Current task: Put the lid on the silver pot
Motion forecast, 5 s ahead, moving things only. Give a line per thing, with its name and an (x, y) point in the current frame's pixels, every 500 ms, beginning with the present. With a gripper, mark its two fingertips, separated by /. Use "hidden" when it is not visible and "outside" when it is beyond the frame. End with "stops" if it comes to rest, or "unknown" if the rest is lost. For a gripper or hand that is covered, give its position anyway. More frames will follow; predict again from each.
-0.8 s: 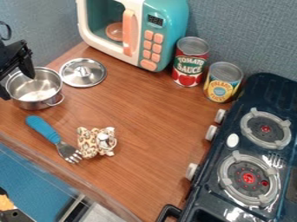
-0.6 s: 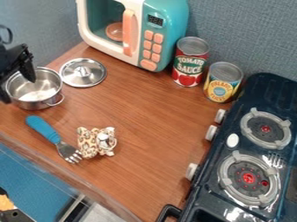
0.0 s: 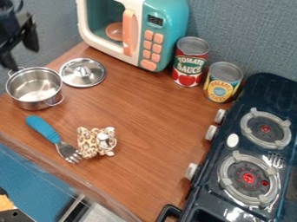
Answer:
silver pot lid: (83, 73) (83, 73) (83, 73) (83, 73) (84, 73) (87, 74) (90, 76) (93, 74) (94, 74) (91, 77) (64, 79)
black robot gripper: (15, 70)/(36, 51) (47, 57)/(63, 40) (61, 63)/(76, 46) (66, 73)/(79, 56) (70, 80)/(83, 64) (75, 82)/(87, 66) (80, 85)/(91, 69) (88, 81)/(97, 70) (94, 76)/(97, 70) (89, 79)/(93, 73) (63, 79)/(67, 74)

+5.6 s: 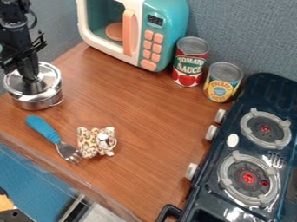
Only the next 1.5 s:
black robot gripper: (31, 79)/(36, 76) (29, 82)/(34, 78) (28, 87)/(37, 81) (28, 88)/(48, 73)

